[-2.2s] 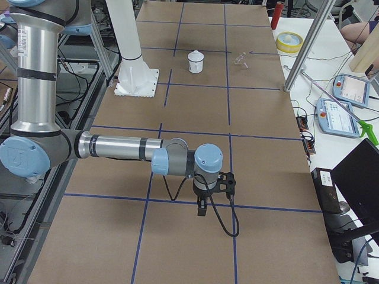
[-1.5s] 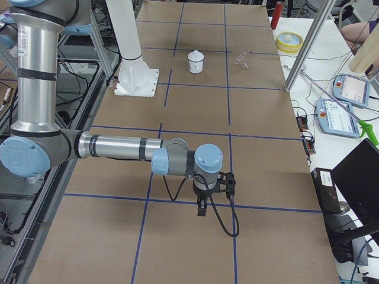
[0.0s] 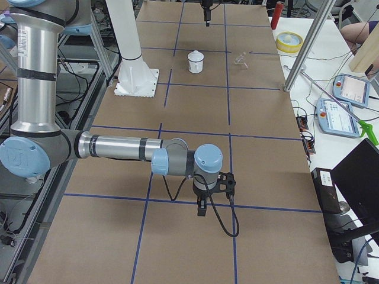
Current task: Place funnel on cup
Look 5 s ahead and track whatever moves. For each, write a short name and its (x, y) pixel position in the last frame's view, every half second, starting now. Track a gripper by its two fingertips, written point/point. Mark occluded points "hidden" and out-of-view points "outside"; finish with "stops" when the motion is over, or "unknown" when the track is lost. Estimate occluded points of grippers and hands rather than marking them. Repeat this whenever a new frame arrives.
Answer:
white lid with knob: (196, 56) (196, 56) (196, 56) (196, 56) (196, 56) (196, 56) (196, 55) (199, 47) (203, 38) (200, 43) (197, 47)
robot's left gripper: (205, 24)/(206, 28) (200, 39)/(202, 45) (197, 48)/(198, 55) (196, 50)/(197, 56) (195, 51)/(196, 56) (194, 52)/(195, 57) (194, 53)/(195, 56) (196, 43)/(197, 46) (201, 35)/(202, 37) (198, 34)/(199, 37) (195, 43)/(196, 45)

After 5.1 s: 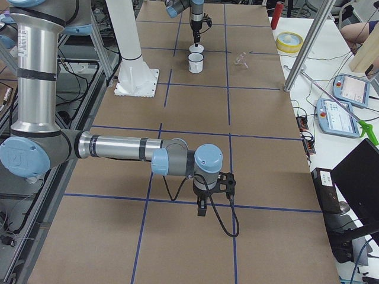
robot's left gripper: (194, 46)/(195, 48) (192, 51)/(193, 53) (192, 49)/(194, 54) (199, 41)/(203, 46) (218, 41)/(226, 43) (235, 46)/(244, 44) (241, 51)/(250, 46) (240, 54)/(248, 49) (239, 56)/(246, 52) (240, 56)/(245, 53) (241, 58)/(245, 55)

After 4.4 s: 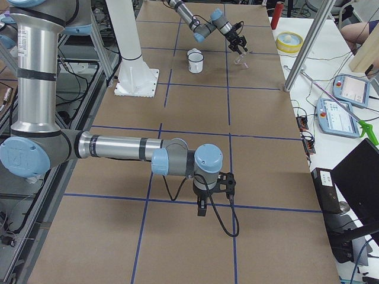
clear funnel: (240, 60) (240, 60) (238, 58) (230, 51) (221, 44) (210, 42) (196, 44) (192, 50) (194, 55) (195, 58) (196, 58)
robot's left gripper: (240, 56)/(245, 53) (240, 57)/(245, 55) (243, 57)/(244, 56) (244, 49)/(245, 48) (232, 41)/(233, 41) (214, 44)/(214, 44) (203, 49)/(203, 49) (198, 55)/(199, 55) (199, 59)/(200, 59) stops

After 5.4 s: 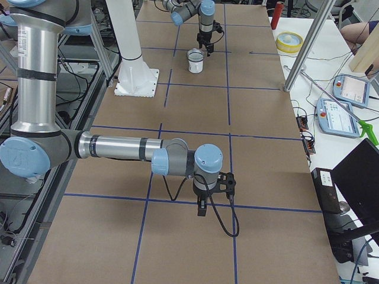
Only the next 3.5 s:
robot's left gripper: (200, 51)/(207, 58) (218, 31)/(222, 38) (229, 8)/(228, 14) outside outside outside outside/(217, 1) outside/(216, 1)

